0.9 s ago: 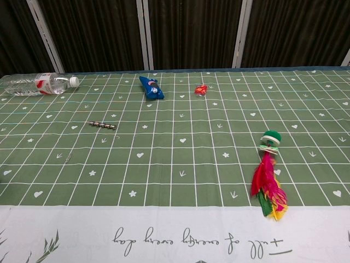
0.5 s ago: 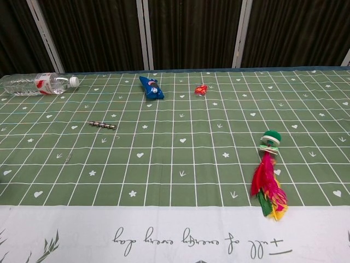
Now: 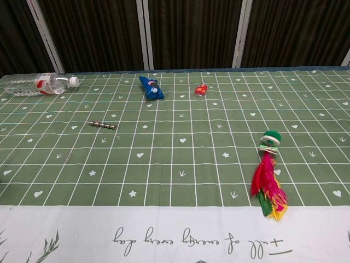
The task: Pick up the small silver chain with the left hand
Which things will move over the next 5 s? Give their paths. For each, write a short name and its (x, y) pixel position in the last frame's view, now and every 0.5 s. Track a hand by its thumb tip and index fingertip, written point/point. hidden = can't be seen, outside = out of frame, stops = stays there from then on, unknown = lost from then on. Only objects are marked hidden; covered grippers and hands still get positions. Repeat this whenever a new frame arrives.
small silver chain: (103, 125) (103, 125) (103, 125) (103, 125) (103, 125) (103, 122) (107, 110) (104, 98) (88, 98) (71, 116) (60, 130)
left robot hand: outside (37, 105)/(48, 92) (67, 114)/(74, 105) (90, 122)/(93, 117) (93, 125)/(95, 121) (94, 123)/(96, 119) (96, 108)/(98, 104) (92, 93)/(95, 90) (77, 90)/(81, 86) (62, 105)/(66, 102) (52, 119)/(55, 116)

